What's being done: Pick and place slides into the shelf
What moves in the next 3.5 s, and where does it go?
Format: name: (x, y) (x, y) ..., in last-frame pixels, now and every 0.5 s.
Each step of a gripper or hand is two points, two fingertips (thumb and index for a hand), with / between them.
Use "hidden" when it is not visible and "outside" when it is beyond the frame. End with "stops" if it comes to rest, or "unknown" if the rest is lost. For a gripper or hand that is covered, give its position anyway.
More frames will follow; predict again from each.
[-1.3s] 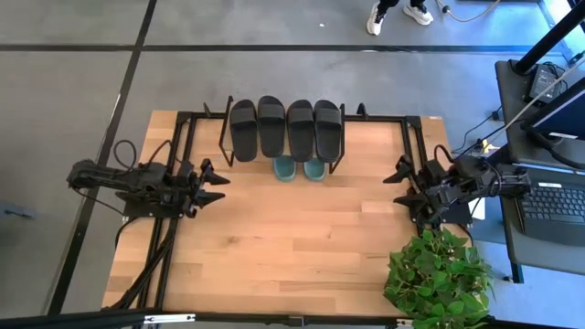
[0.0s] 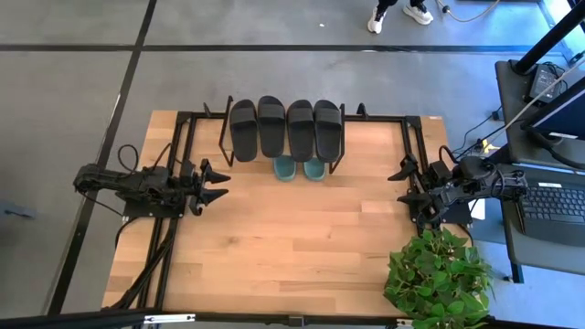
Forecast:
gloved hand on the left: outside outside outside outside (176, 15)/(174, 20) (130, 59)/(130, 65) (73, 115)/(75, 120) (38, 148)/(42, 154)
gloved hand on the right: outside outside outside outside (320, 22)/(328, 22) (257, 48)/(267, 49) (179, 81)/(190, 84) (132, 101)/(144, 104)
robot's right gripper: (396, 198)/(388, 180) (386, 203)/(378, 185) (379, 207)/(372, 190) stops

